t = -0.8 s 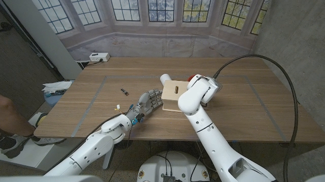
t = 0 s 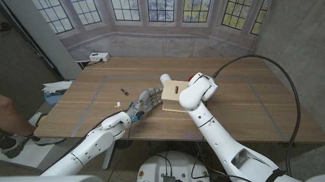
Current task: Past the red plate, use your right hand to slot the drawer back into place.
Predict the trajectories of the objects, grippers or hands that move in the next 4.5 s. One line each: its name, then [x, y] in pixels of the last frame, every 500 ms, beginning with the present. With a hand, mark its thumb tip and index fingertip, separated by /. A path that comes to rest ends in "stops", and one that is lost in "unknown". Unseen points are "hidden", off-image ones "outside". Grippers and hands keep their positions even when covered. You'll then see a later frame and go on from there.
left robot hand: [149, 91]/[159, 87] [150, 91]/[160, 87] [150, 90]/[160, 87] [151, 90]/[161, 87] [152, 91]/[162, 87] [151, 91]/[161, 87] [151, 90]/[160, 86] [148, 88]/[158, 85] [145, 86]/[155, 83] [144, 85]/[154, 82]
right robot hand: [194, 91]/[198, 96] [193, 90]/[196, 94] [192, 88]/[195, 91] [192, 87]/[194, 89] [192, 86]/[193, 88] [191, 86]/[193, 87] [190, 86]/[192, 87] [190, 85]/[192, 87] [191, 84]/[193, 86] [192, 84]/[194, 85]

